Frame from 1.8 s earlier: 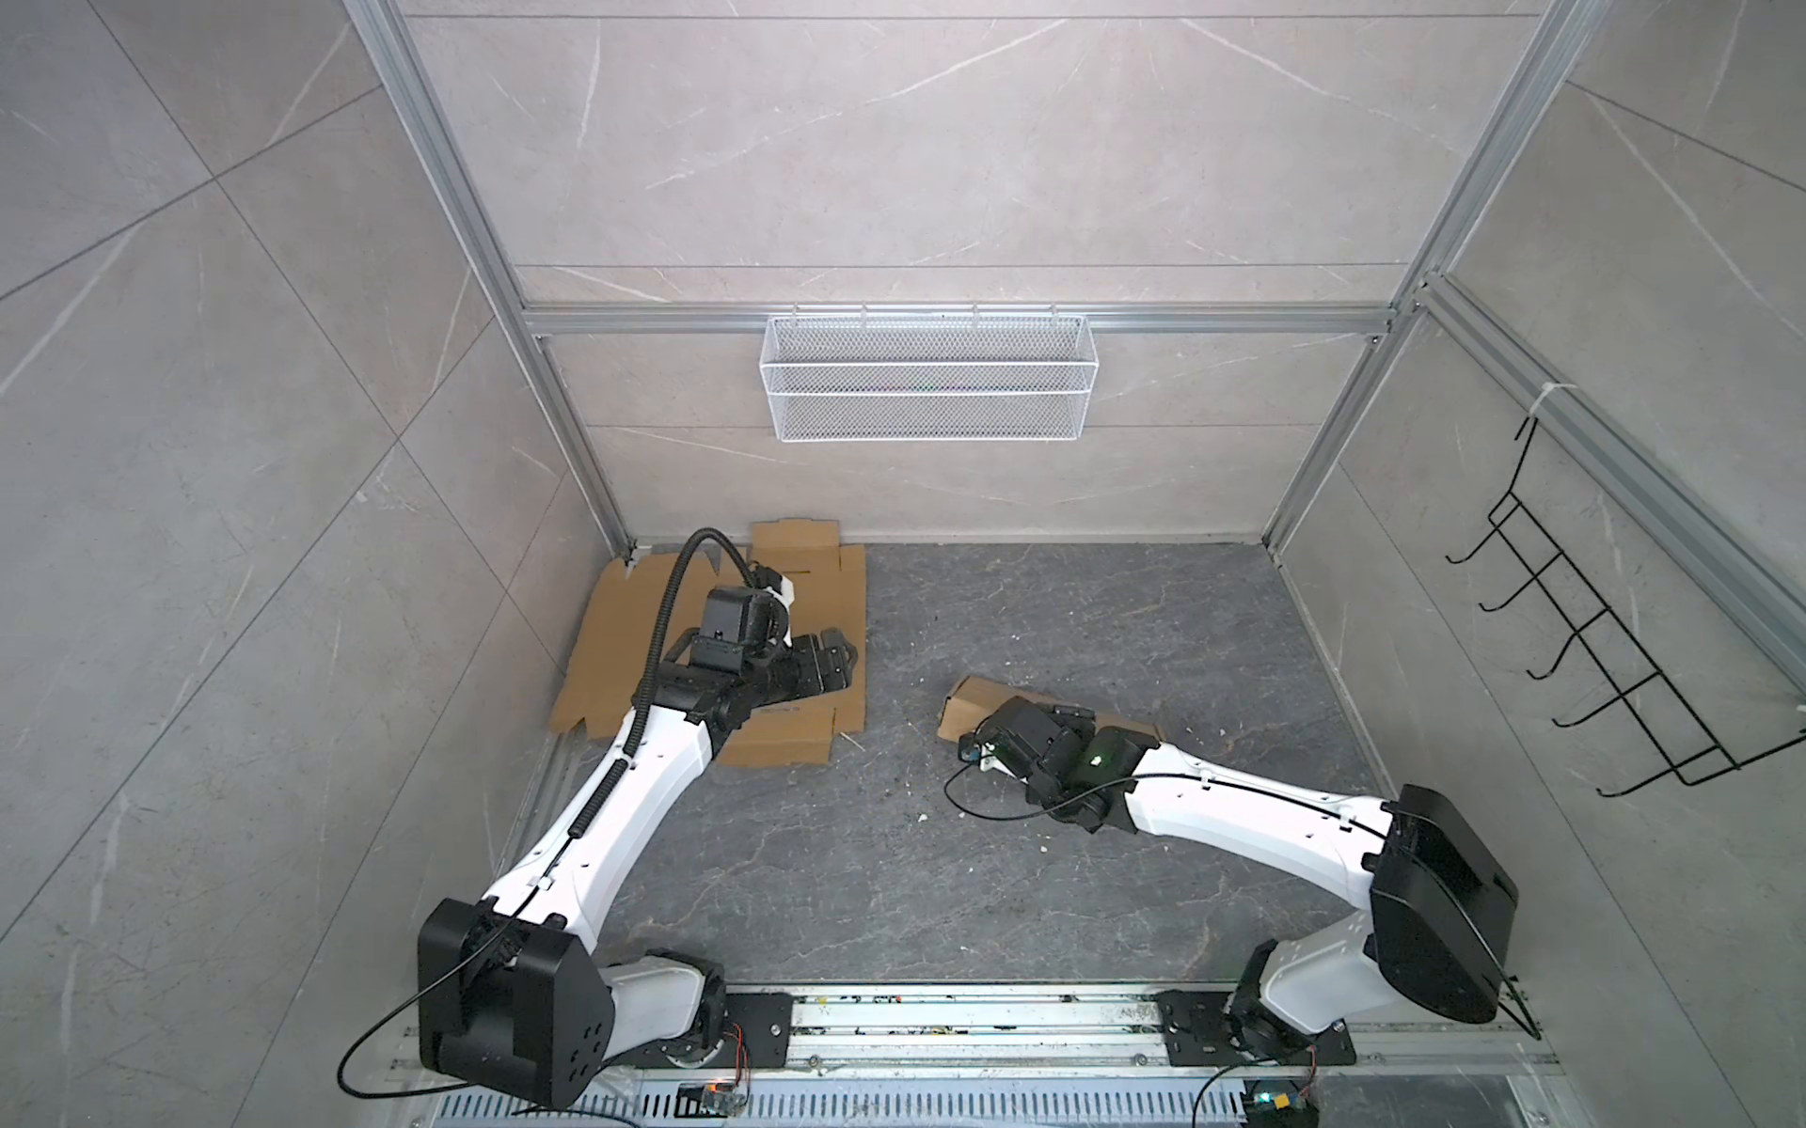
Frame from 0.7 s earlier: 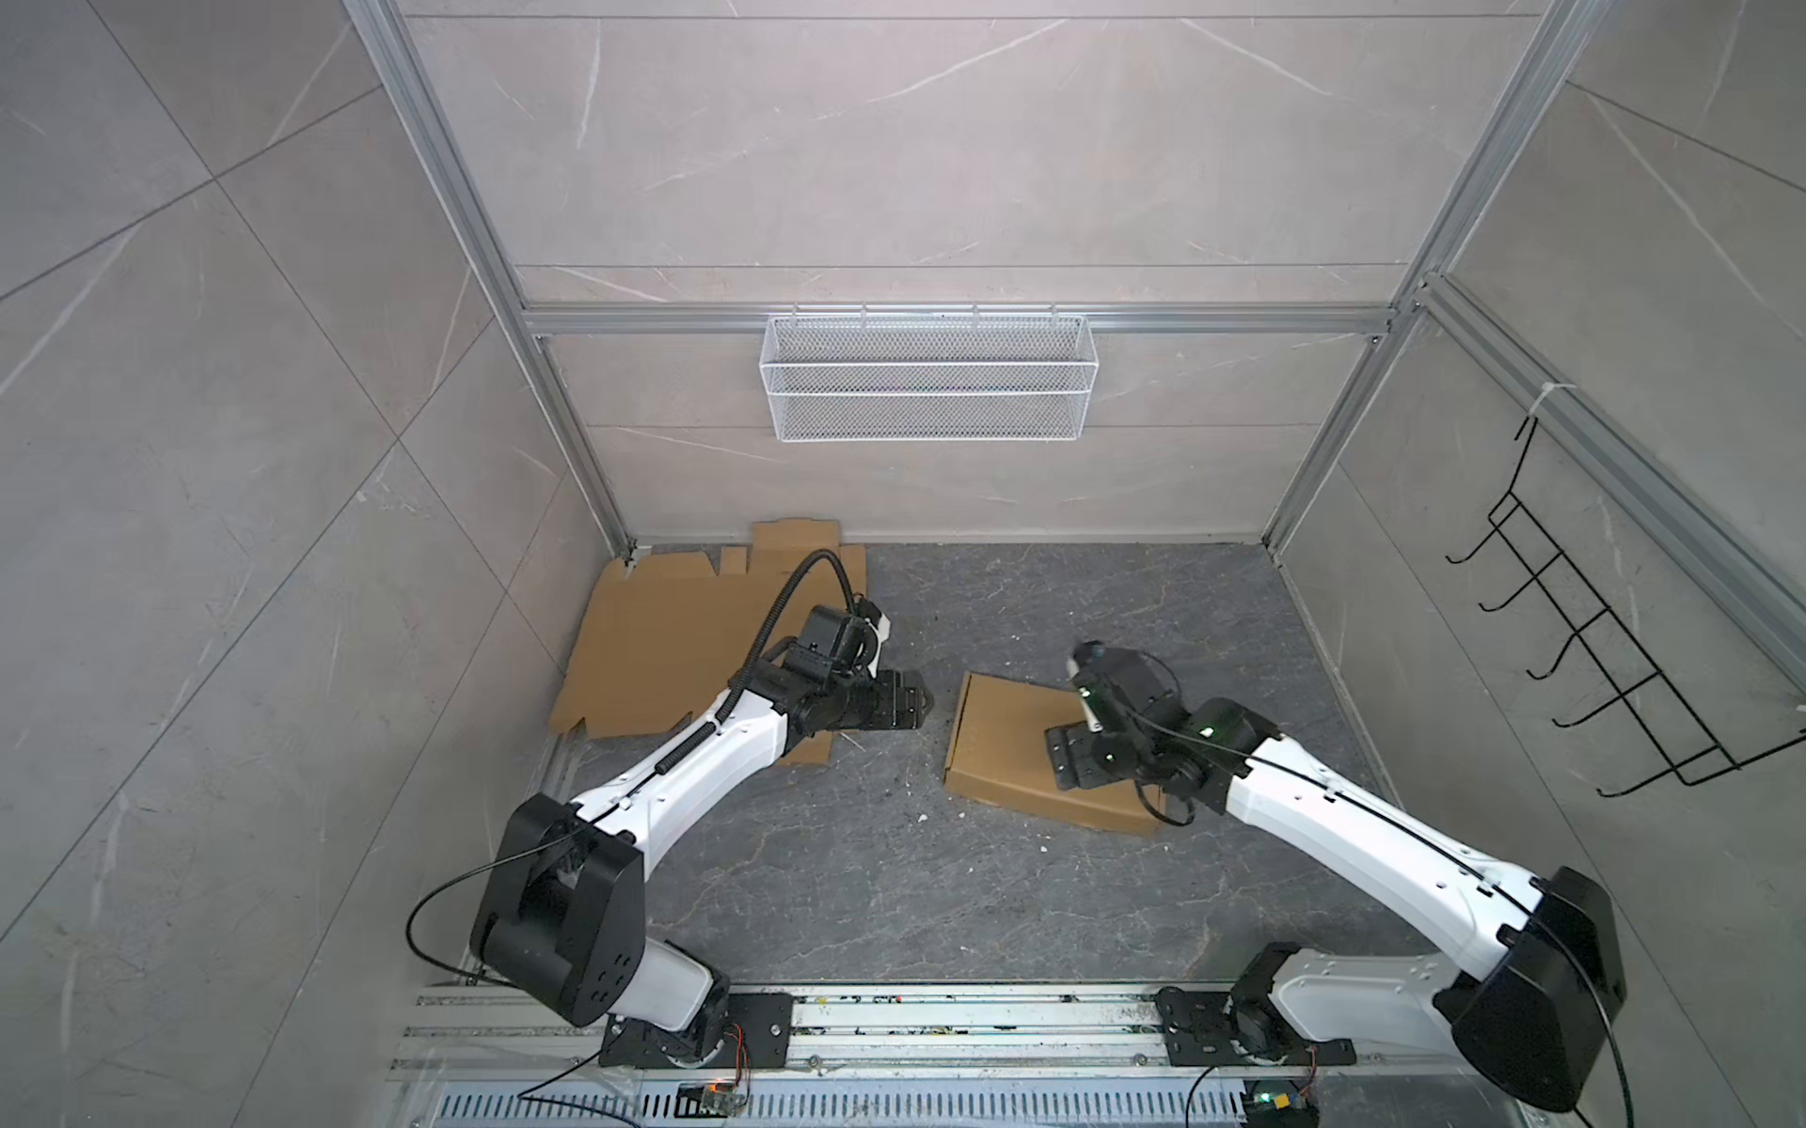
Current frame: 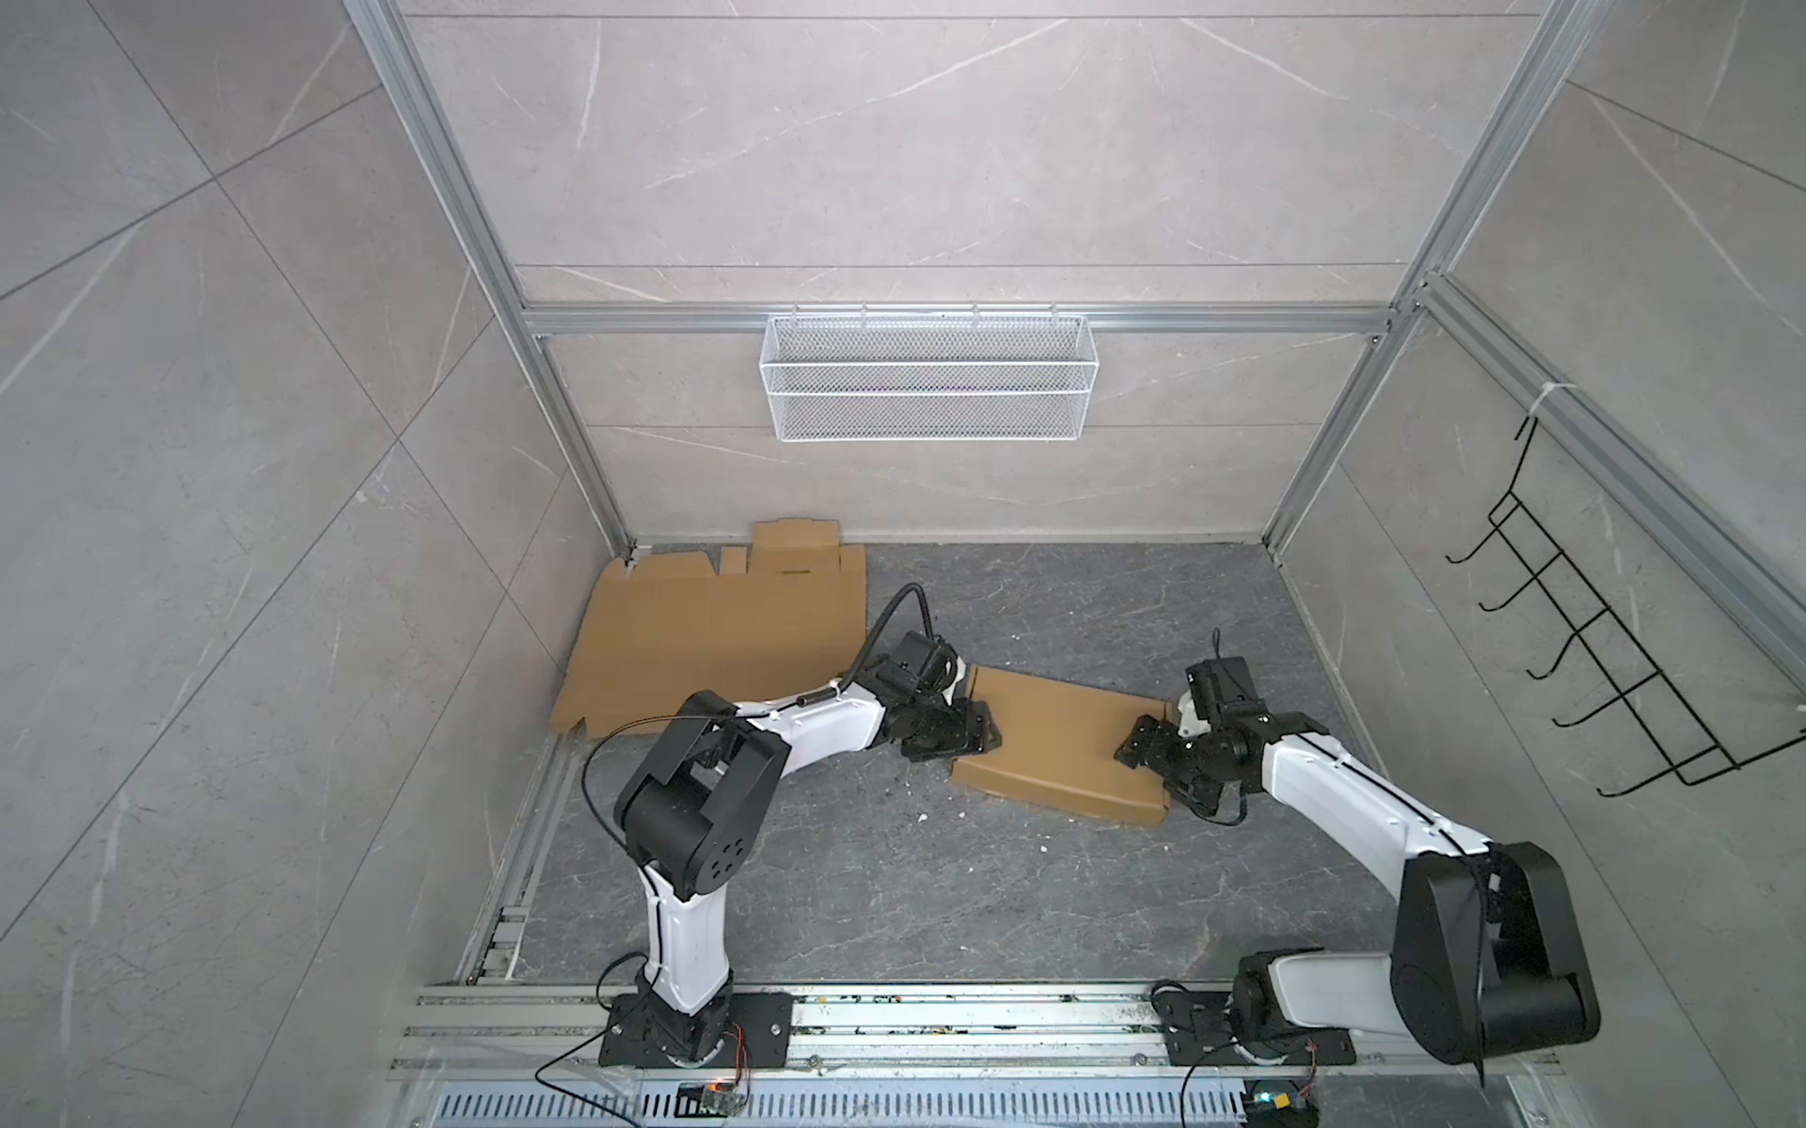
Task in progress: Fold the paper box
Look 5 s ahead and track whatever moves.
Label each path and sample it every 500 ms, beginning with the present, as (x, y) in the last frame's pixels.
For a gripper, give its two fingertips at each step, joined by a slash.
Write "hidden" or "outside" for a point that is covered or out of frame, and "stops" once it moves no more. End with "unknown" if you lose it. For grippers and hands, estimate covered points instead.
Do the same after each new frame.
closed brown cardboard box: (1064, 744) (1112, 666) (1137, 620) (1170, 630) stops
brown cardboard box blank with flaps: (722, 646) (722, 646) (722, 646) (722, 646) (722, 646) (722, 646) (722, 646) (722, 646) (717, 643) (717, 643) (801, 708)
robot's left gripper: (961, 745)/(1003, 740) (1020, 669)/(1058, 660) (1056, 633)/(1090, 621) (1090, 640)/(1124, 629) (1012, 668)/(1056, 661) (824, 669)/(876, 658) (750, 698)/(807, 681) (749, 702)/(805, 685) (750, 707)/(805, 689) (745, 706)/(802, 691) (763, 688)/(831, 680)
robot's right gripper: (1117, 756)/(1169, 790) (1164, 667)/(1205, 704) (1186, 613)/(1233, 641) (1191, 592)/(1254, 616) (1164, 591)/(1219, 615) (978, 674)/(1016, 688) (851, 683)/(876, 694) (840, 690)/(866, 701) (837, 690)/(850, 696) (841, 700)/(845, 701) (946, 743)/(949, 744)

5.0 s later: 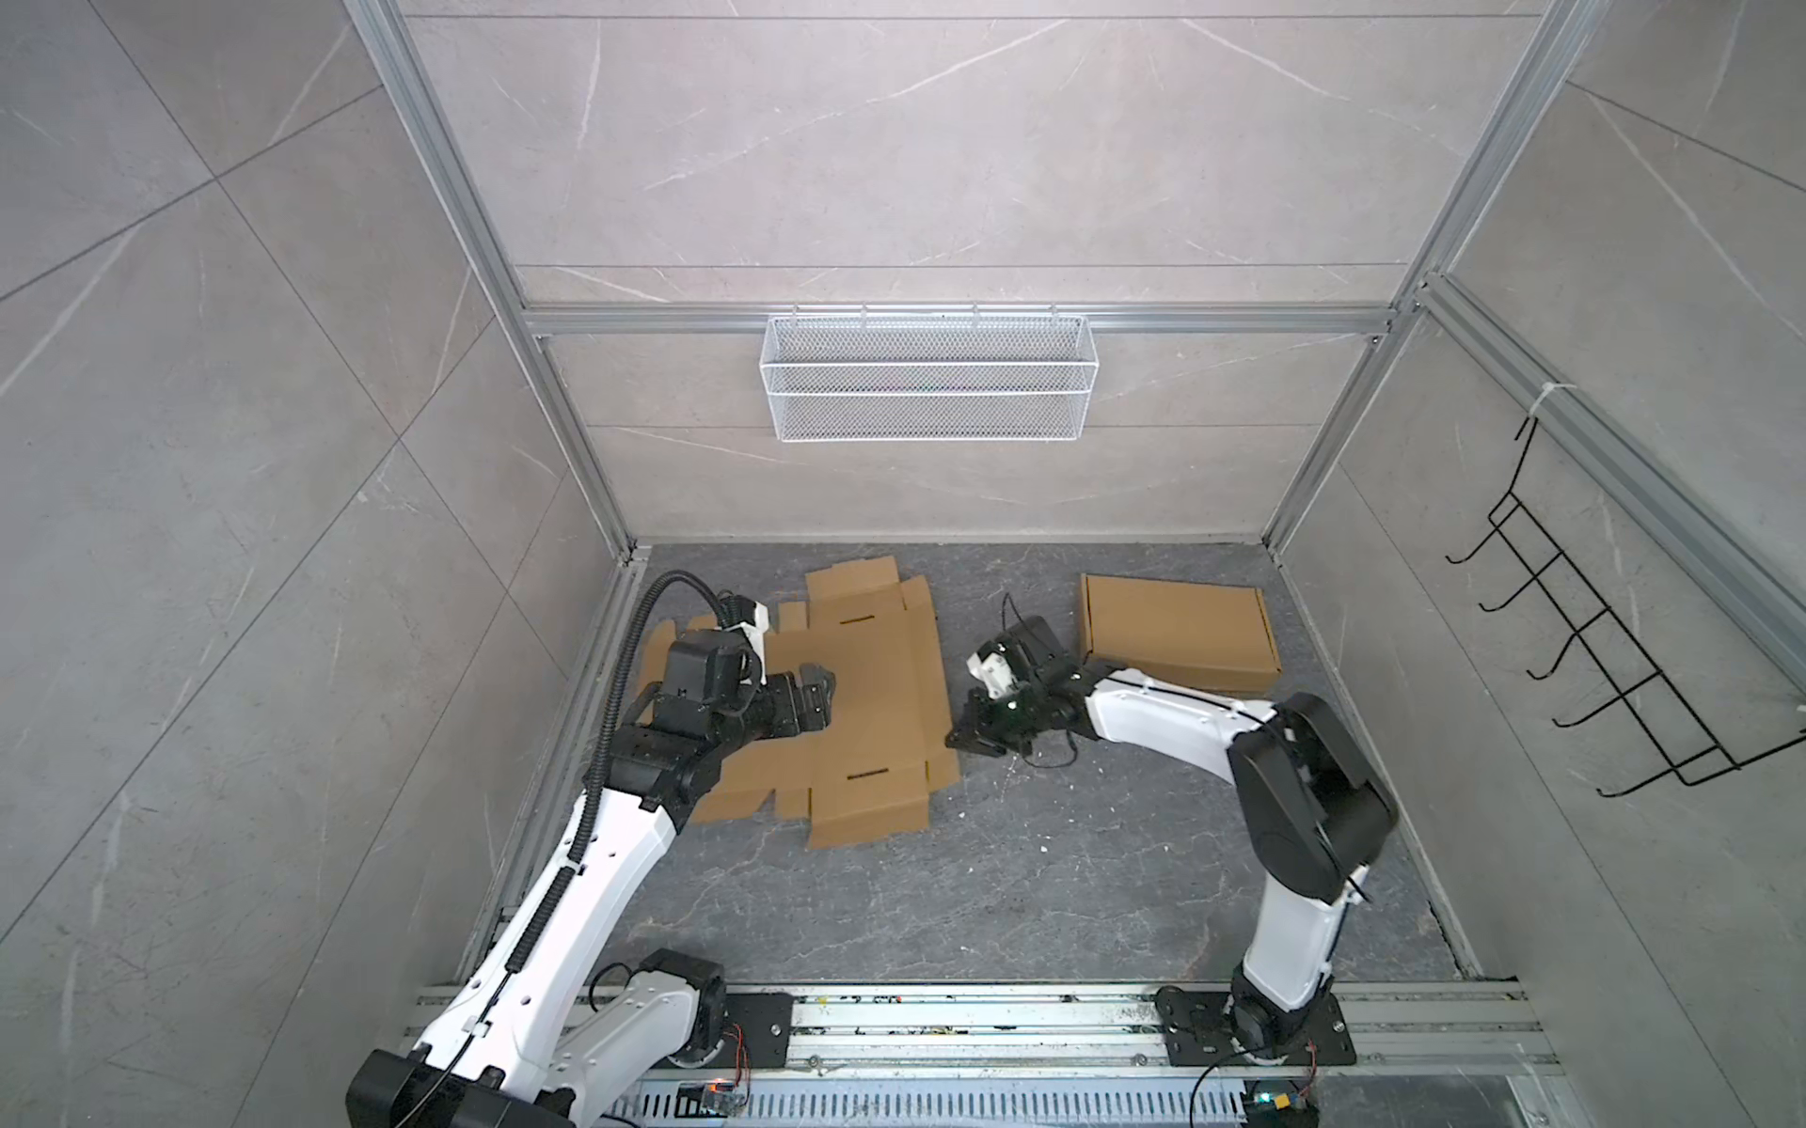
brown cardboard box blank with flaps: (801, 708) (909, 761) (909, 770) (909, 770) (909, 770) (909, 769) (908, 766) (919, 761) (960, 754) (984, 764) (975, 778)
robot's left gripper: (763, 688)/(831, 680) (746, 681)/(819, 682) (815, 703)/(864, 703) (861, 749)/(901, 745) (845, 772)/(880, 764) (848, 779)/(874, 771) (851, 777)/(875, 770) (848, 781)/(871, 774) (815, 673)/(847, 662) (805, 647)/(842, 636) (840, 628)/(883, 620)
robot's right gripper: (947, 743)/(949, 744) (1071, 805)/(1080, 807) (1068, 774)/(1109, 788) (1047, 744)/(1078, 760) (1041, 752)/(1072, 768) (1029, 744)/(1046, 756) (1027, 741)/(1039, 745) (1036, 738)/(1040, 737) (1064, 673)/(1066, 671) (1033, 650)/(1034, 646) (1017, 679)/(1018, 676)

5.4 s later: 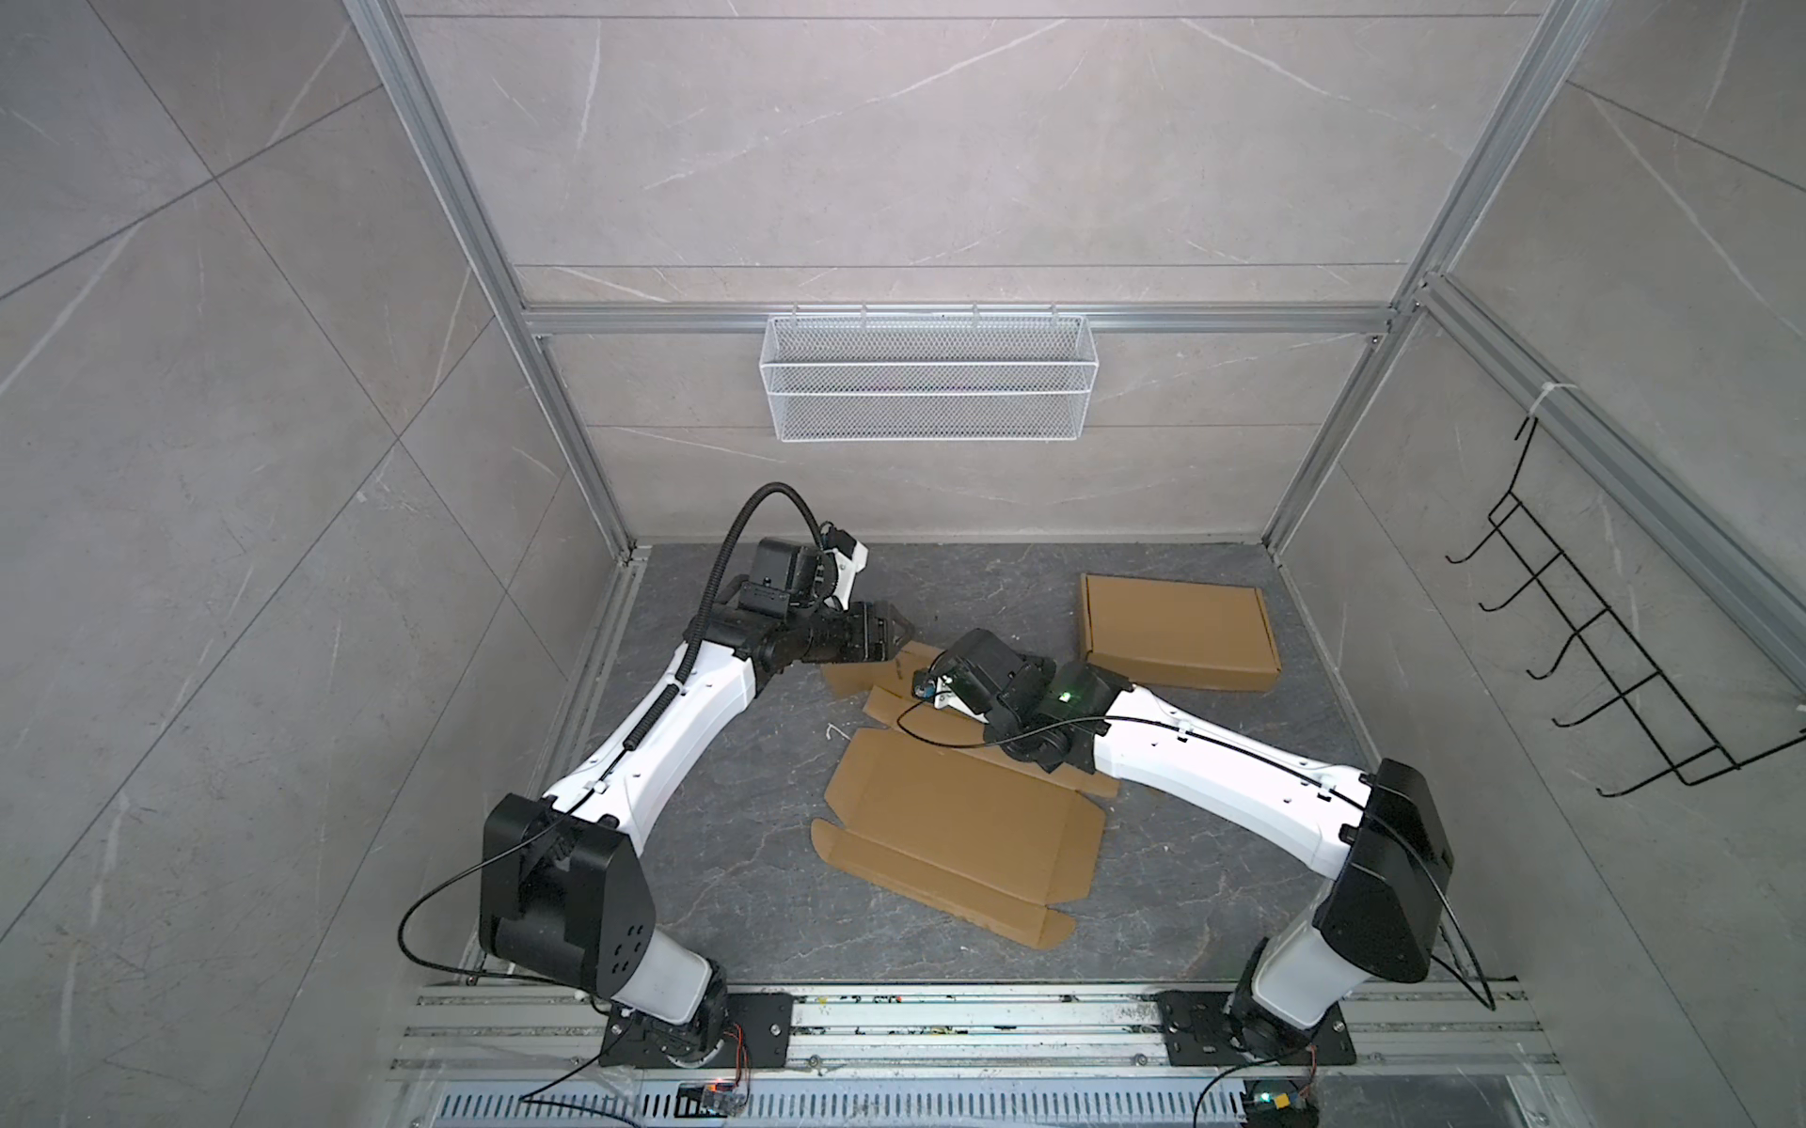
robot's left gripper: (871, 633)/(914, 631) (886, 642)/(925, 638) (898, 643)/(936, 637) (822, 666)/(858, 655) (848, 720)/(886, 712) (862, 703)/(897, 698) (893, 710)/(923, 708) (855, 678)/(895, 679) (733, 623)/(774, 610) (792, 649)/(825, 635) (819, 670)/(850, 660)

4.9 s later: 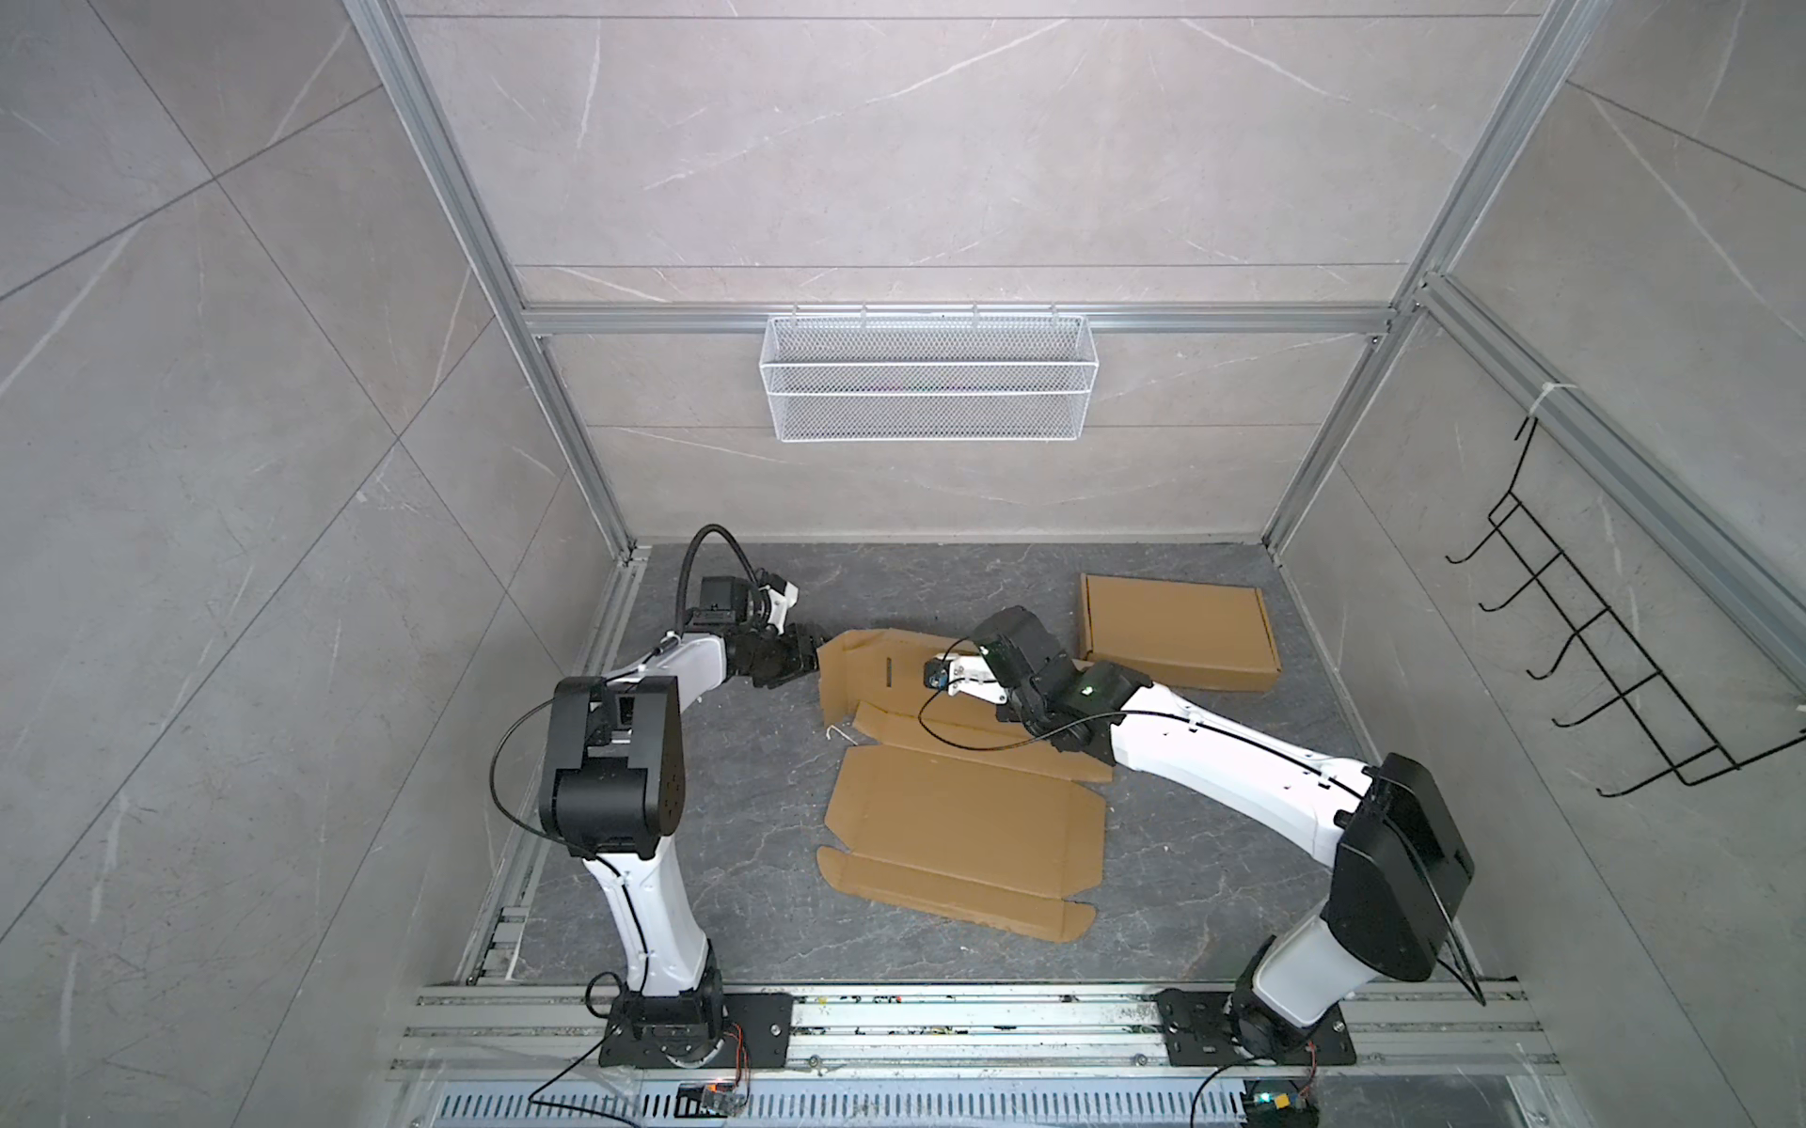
robot's left gripper: (818, 659)/(848, 648) (817, 675)/(852, 666) (838, 691)/(873, 684) (839, 708)/(876, 704) (856, 693)/(894, 694) (864, 684)/(890, 687) (873, 684)/(883, 685) (872, 681)/(875, 681) (861, 685)/(863, 685) (850, 692)/(853, 692) (849, 694)/(852, 694)
robot's right gripper: (1011, 656)/(1012, 653) (1012, 661)/(1012, 657) (1012, 668)/(1012, 665) (1012, 680)/(1012, 677) (1010, 682)/(1010, 679) (1009, 683)/(1009, 680) (1005, 684)/(1005, 681) (997, 683)/(997, 680) (972, 713)/(986, 667) (943, 640)/(967, 634) (952, 666)/(976, 664)

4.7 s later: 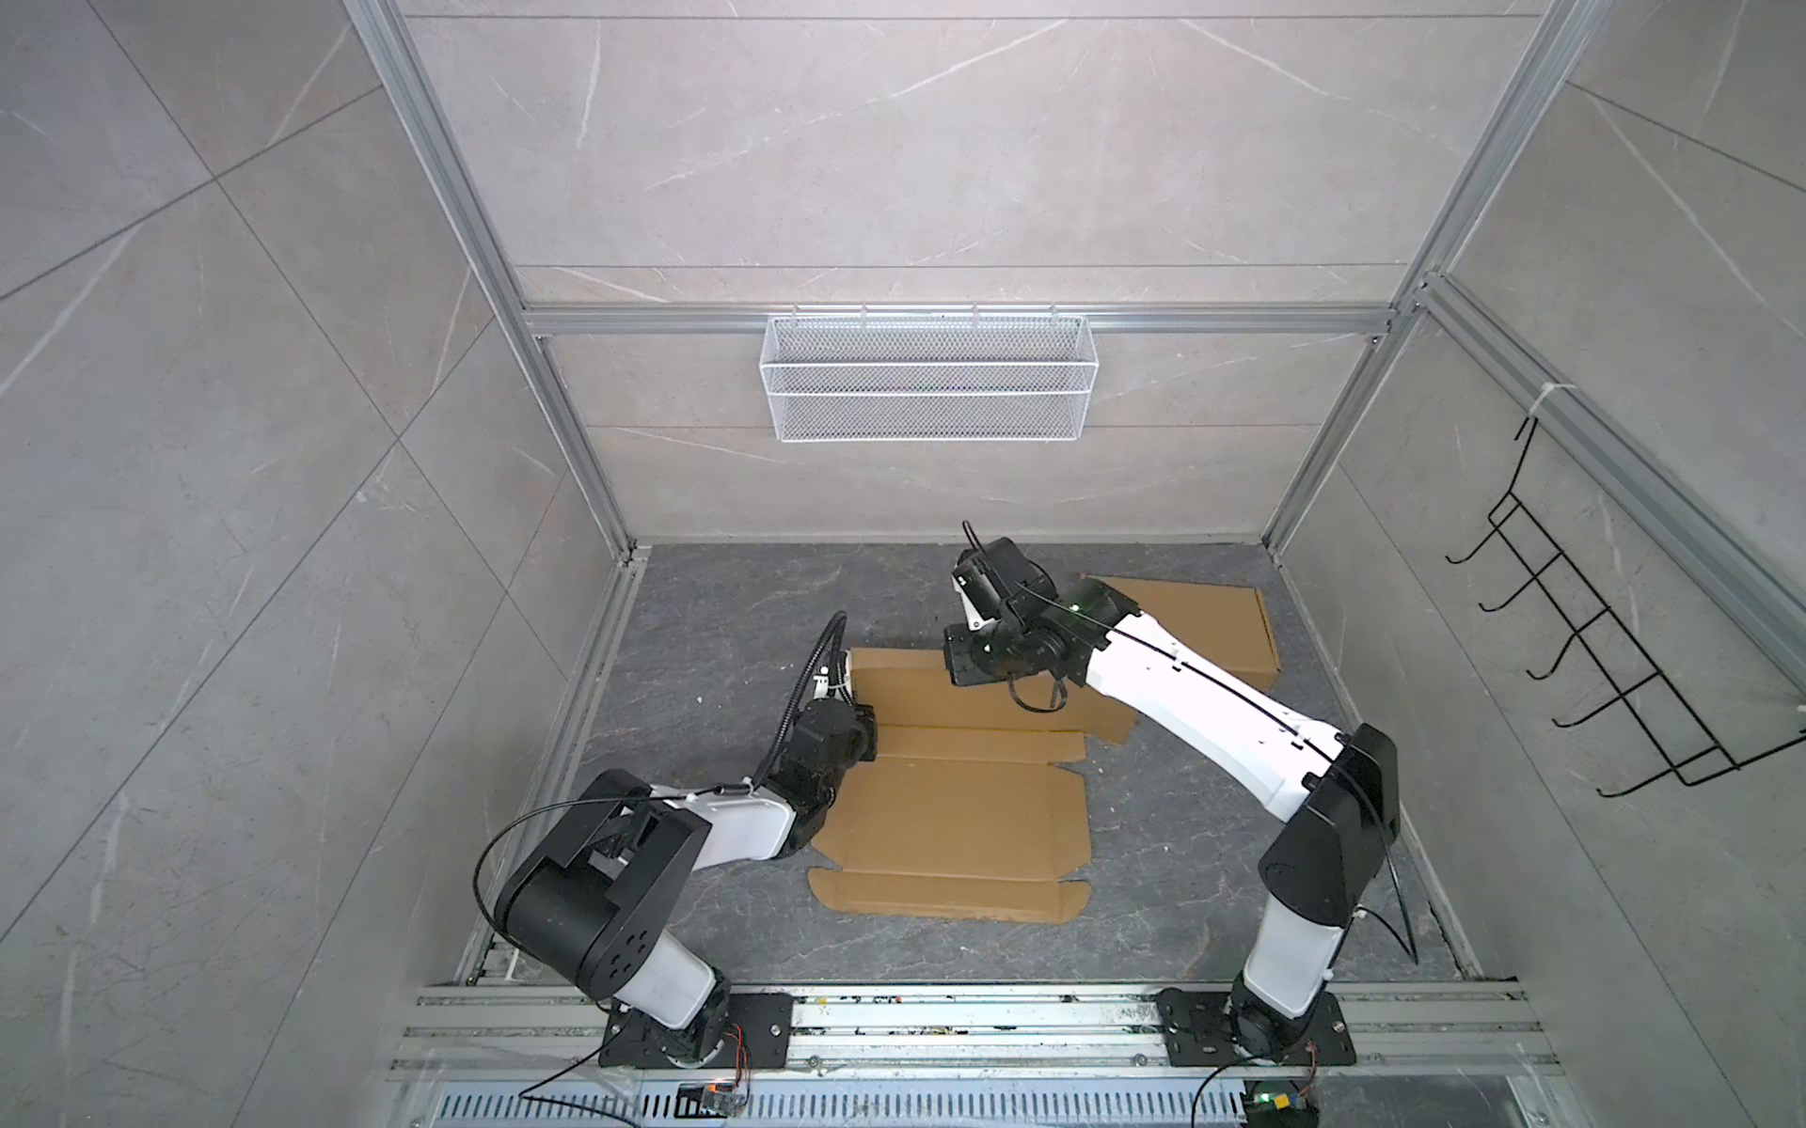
robot's right gripper: (947, 661)/(971, 658) (954, 659)/(978, 657) (947, 664)/(968, 661) (962, 647)/(991, 643) (1049, 658)/(1102, 661) (1026, 668)/(1078, 677) (1017, 672)/(1062, 684) (1016, 669)/(1051, 680) (1100, 680)/(1134, 696) (1067, 749)/(1094, 763) (1052, 752)/(1080, 766)

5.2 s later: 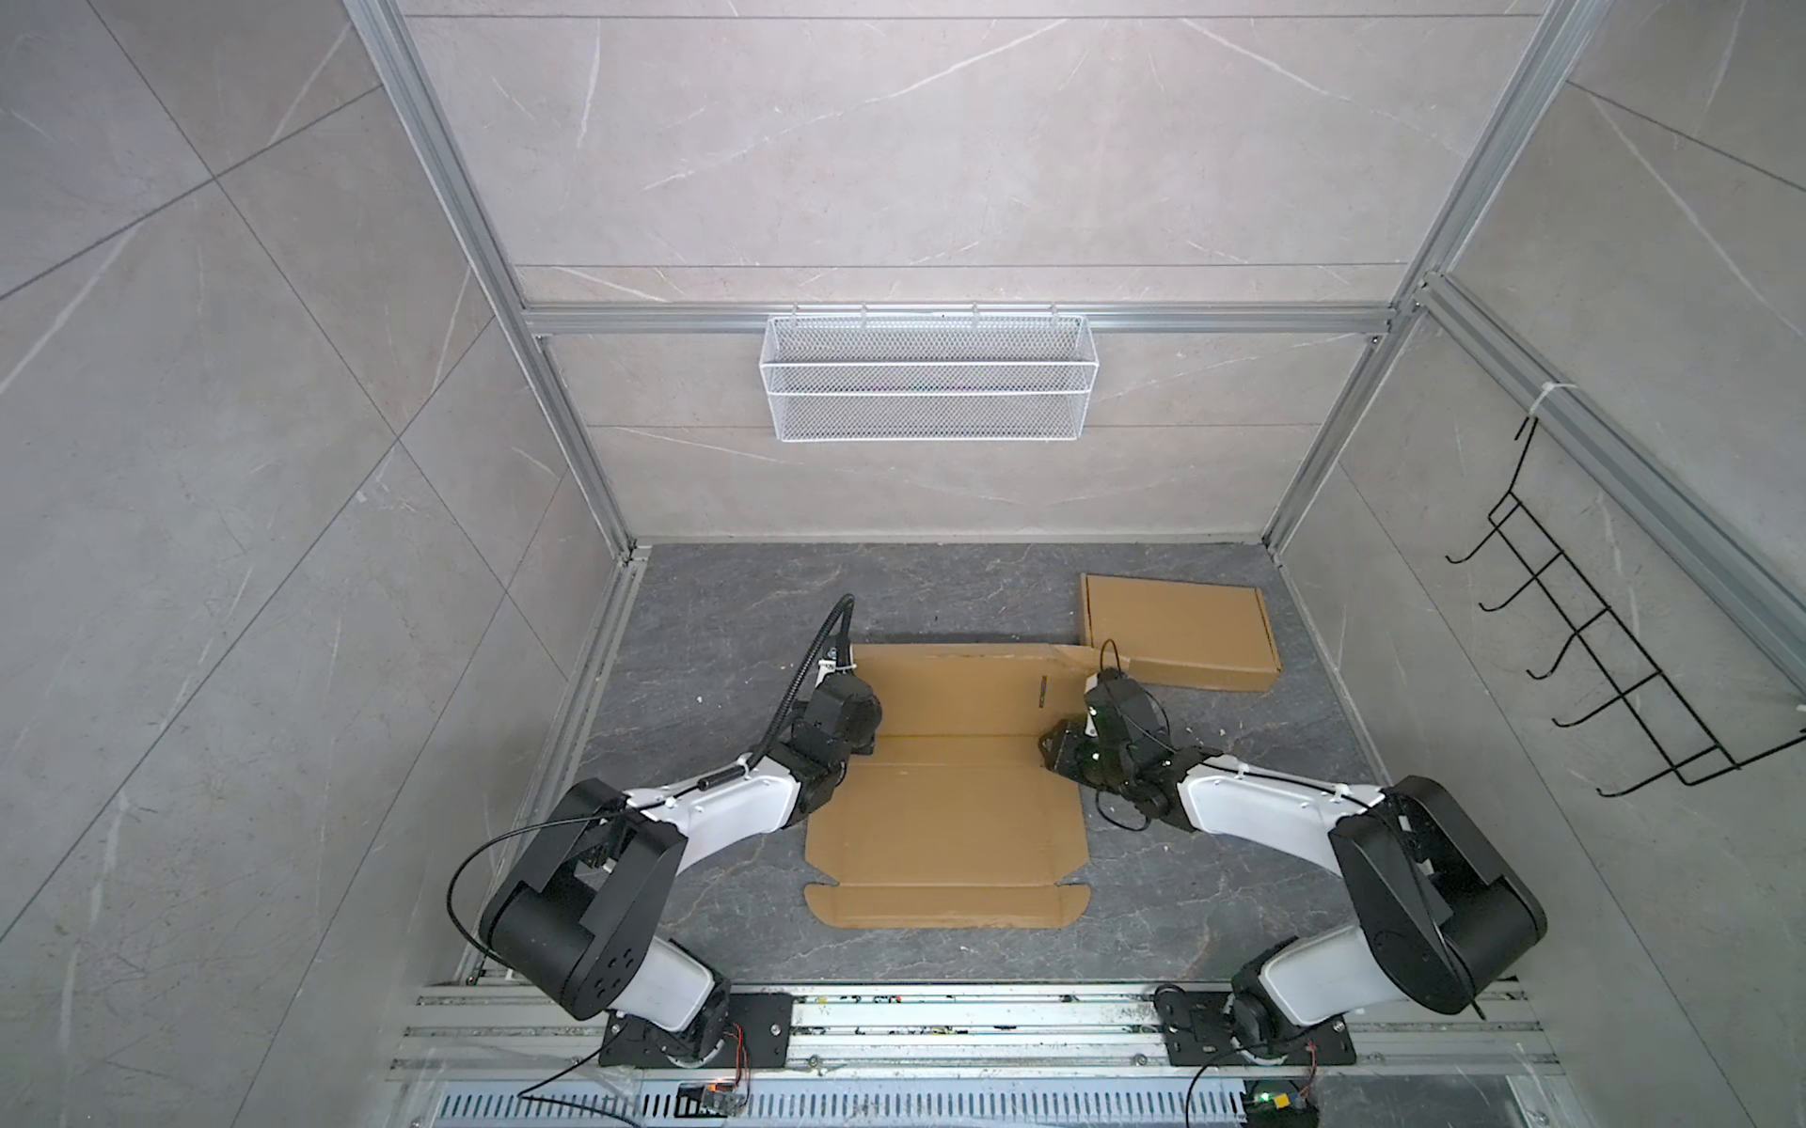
robot's right gripper: (1040, 742)/(1064, 752) (1016, 752)/(1040, 758) (1100, 687)/(1137, 690) (1093, 701)/(1132, 693) (1095, 703)/(1102, 701) (1073, 702)/(1077, 701) (1038, 709)/(1041, 707) (1026, 718)/(1035, 714) (1023, 704)/(1052, 696) (1047, 673)/(1071, 679) (1041, 662)/(1060, 677)

